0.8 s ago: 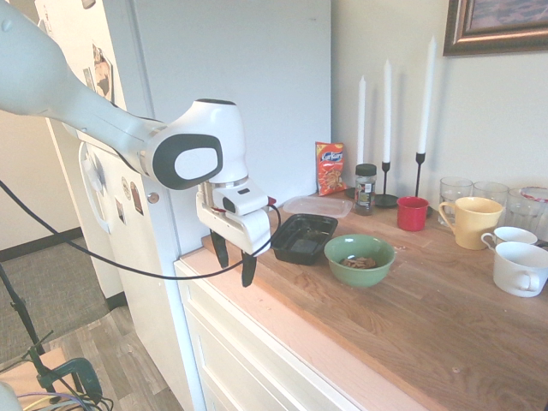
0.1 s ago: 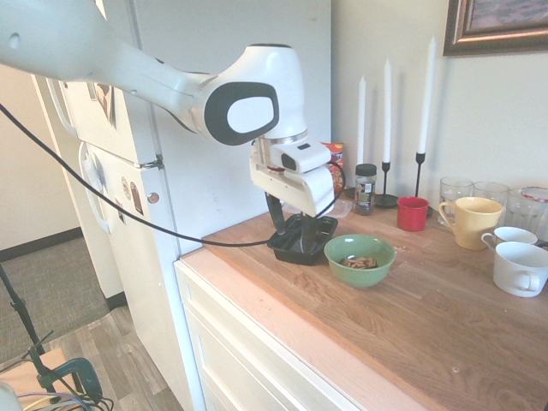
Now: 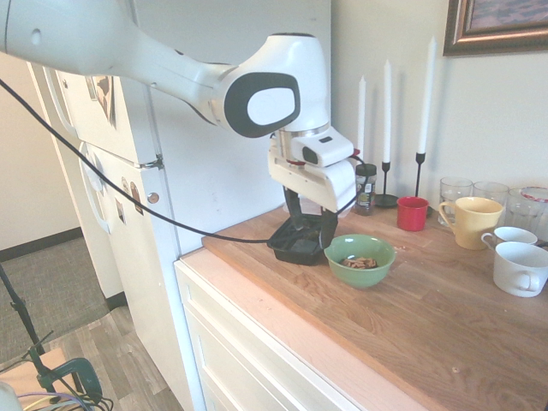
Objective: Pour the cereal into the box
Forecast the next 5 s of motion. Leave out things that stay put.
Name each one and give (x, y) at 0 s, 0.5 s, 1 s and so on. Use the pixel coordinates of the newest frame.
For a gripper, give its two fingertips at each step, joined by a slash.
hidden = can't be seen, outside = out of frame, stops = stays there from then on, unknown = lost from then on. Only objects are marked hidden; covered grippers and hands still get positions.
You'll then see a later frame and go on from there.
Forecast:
green bowl: (360, 259) (360, 259) (360, 259) (360, 261) (360, 263) (354, 248) (347, 229) (337, 213) (323, 210) stops
brown cereal pieces: (359, 263) (359, 263) (359, 263) (359, 264) (360, 266) hidden hidden hidden hidden hidden (301, 245)
gripper: (326, 244)/(300, 227) (394, 269)/(367, 247) (399, 298)/(374, 273) (397, 303)/(375, 279) (386, 297)/(374, 284) (380, 286)/(377, 283) (380, 263)/(379, 262) (362, 221)/(361, 220) (344, 207)/(342, 208) (337, 200)/(336, 201) (334, 191)/(333, 192)

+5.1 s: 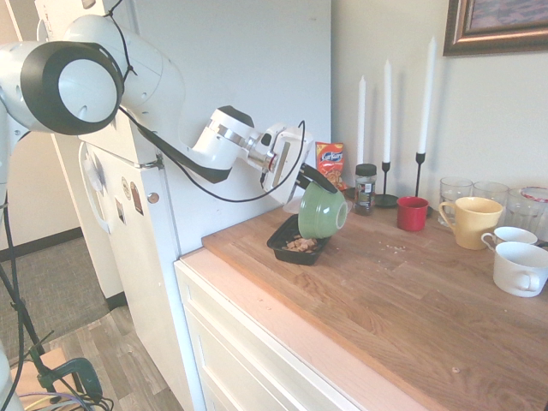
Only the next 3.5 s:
green bowl: (323, 210) (325, 210) (334, 222) (343, 233) (359, 248) (384, 263) (398, 270) (398, 270)
gripper: (333, 190)/(333, 191) (333, 186)/(332, 188) (324, 187)/(323, 189) (348, 206)/(347, 206) (377, 268)/(376, 267) (410, 294)/(409, 292) (419, 295)/(417, 294) (426, 290)/(416, 281)

